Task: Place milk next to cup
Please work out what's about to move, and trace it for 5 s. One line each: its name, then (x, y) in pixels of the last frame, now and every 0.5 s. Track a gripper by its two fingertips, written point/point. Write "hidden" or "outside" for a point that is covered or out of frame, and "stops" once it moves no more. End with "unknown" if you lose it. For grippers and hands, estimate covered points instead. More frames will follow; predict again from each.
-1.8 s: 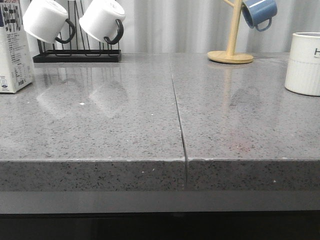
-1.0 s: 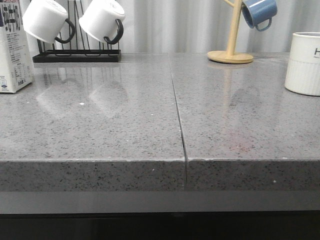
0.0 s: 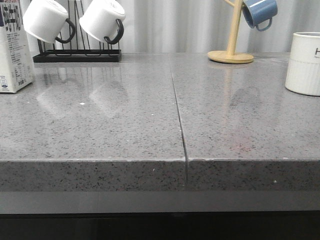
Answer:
cream HOME mug: (314, 64) (314, 64) (314, 64) (314, 64) (314, 63) (309, 57) (251, 44) (194, 55) (179, 67) stops
robot's right gripper: outside outside outside outside outside outside (271, 41)/(273, 41) (202, 67)/(203, 67) (196, 69)/(204, 69) (195, 64)/(208, 63) (230, 55)/(242, 54)

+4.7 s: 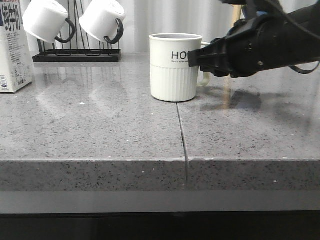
robot's left gripper: outside outside outside outside outside outside outside outside outside outside/(3, 30) outside
robot's right gripper: (203, 64)/(216, 63) (265, 42)/(267, 41) outside outside outside outside stops

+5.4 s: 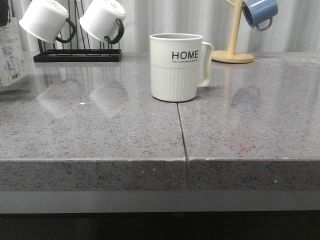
blue and white milk carton: (0, 34) (38, 33) (103, 37) (110, 40) (115, 43) (118, 44) stops
robot's left gripper: outside (24, 15)/(53, 14) (94, 17)/(121, 14) (105, 24)/(133, 21) (103, 27)/(143, 21) (83, 25)/(126, 19) outside outside outside outside outside

